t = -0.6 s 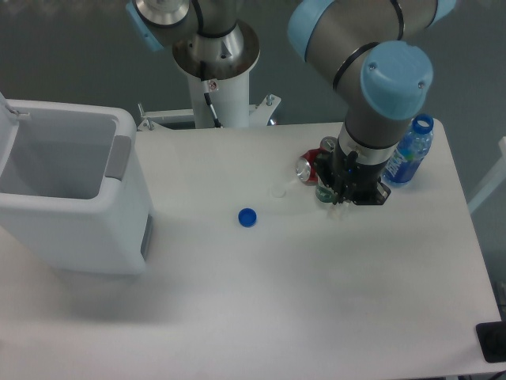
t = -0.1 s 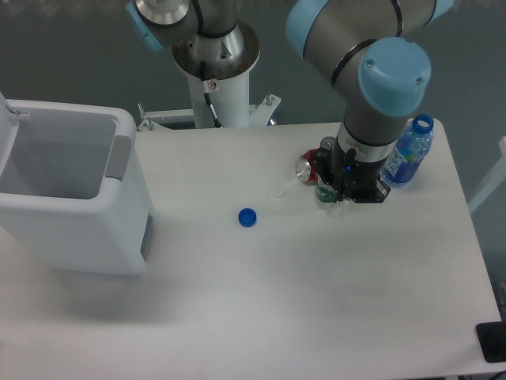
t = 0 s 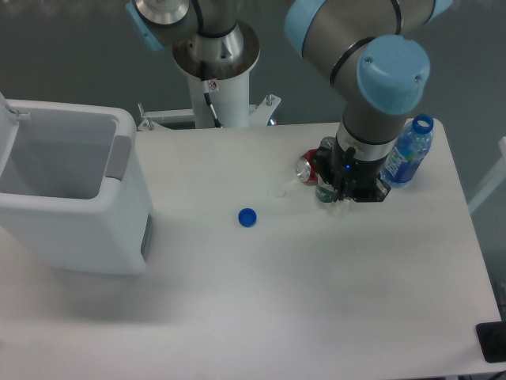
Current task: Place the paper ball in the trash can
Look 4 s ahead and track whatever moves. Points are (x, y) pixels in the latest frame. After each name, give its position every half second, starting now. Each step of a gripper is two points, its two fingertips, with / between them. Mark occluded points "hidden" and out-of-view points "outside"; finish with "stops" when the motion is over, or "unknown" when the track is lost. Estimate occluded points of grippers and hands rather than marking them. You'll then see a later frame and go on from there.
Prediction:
white crumpled paper ball: (339, 207) (279, 190) (219, 173) (136, 158) (81, 157) (70, 165) hidden hidden hidden
gripper: (339, 197)/(339, 197) (317, 187)/(317, 187) (222, 166)/(222, 166) (138, 153)/(138, 153) (80, 149)/(78, 147) (86, 162)/(54, 123) (105, 162)/(70, 123) (238, 169)/(197, 140) (327, 194)/(283, 172)

